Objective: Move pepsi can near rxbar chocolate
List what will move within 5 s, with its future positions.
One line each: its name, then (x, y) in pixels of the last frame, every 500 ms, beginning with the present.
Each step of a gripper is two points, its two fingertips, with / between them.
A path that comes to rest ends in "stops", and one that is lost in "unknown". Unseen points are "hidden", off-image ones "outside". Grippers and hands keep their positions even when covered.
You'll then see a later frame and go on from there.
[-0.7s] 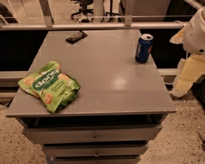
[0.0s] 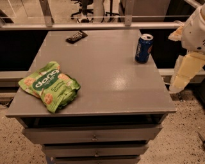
blue pepsi can: (144, 48) (144, 48) (144, 48) (144, 48) (144, 48) (142, 49) (142, 48) (147, 36) (148, 31) (142, 29) (122, 26)
robot gripper with yellow fingers: (172, 91)/(169, 38) (165, 81)/(167, 35) (158, 70)/(165, 32) (150, 62)/(162, 30) (138, 59)/(152, 31) (133, 55)/(143, 36) (134, 49)/(139, 38) (139, 36)/(145, 26) (140, 31)/(146, 20) (134, 28)/(140, 18) (114, 25)/(120, 16)

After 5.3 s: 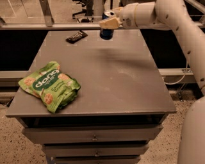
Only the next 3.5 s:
blue pepsi can: (108, 25) (98, 30) (89, 34) (88, 31) (88, 29) (89, 30) stops
robot gripper with yellow fingers: (100, 24)/(106, 15) (90, 29)/(96, 20) (80, 34)/(86, 25) (79, 30)/(85, 22) (79, 28)/(85, 20) (76, 31)/(87, 16) (78, 34)/(94, 13) (82, 34)/(99, 13)

